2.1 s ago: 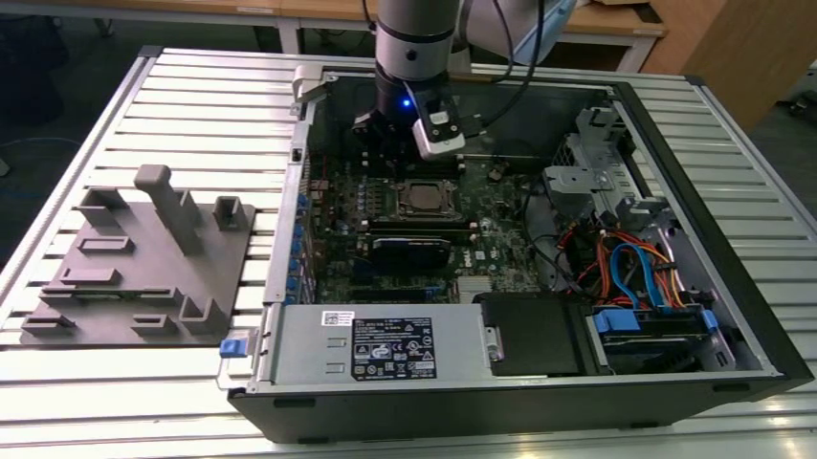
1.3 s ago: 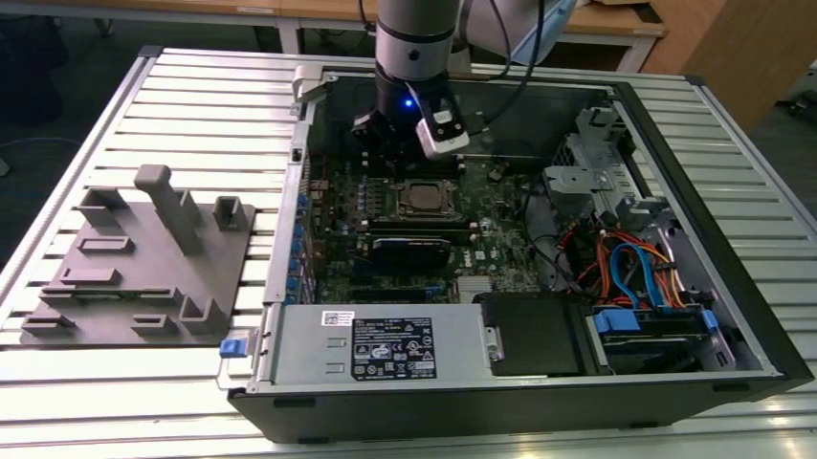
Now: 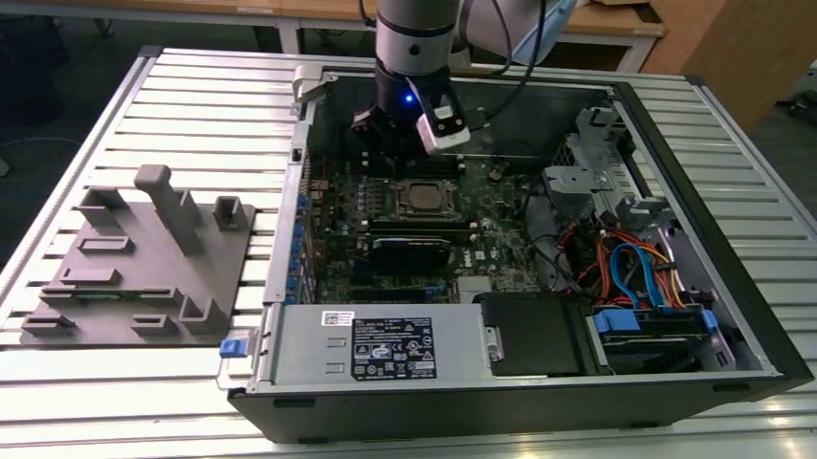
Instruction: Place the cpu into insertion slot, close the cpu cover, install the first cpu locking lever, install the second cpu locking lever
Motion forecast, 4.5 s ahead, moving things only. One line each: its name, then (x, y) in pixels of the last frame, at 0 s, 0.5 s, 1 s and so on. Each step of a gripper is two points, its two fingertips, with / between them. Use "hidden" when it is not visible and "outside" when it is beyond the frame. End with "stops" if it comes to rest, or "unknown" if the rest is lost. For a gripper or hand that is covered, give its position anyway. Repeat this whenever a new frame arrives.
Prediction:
gripper: (398, 183)/(398, 183) (398, 183)/(398, 183) (396, 183)/(396, 183) (389, 183)/(389, 183) (387, 183)/(387, 183) (387, 183)/(387, 183) (387, 183)/(387, 183) (386, 181)/(386, 181) stops

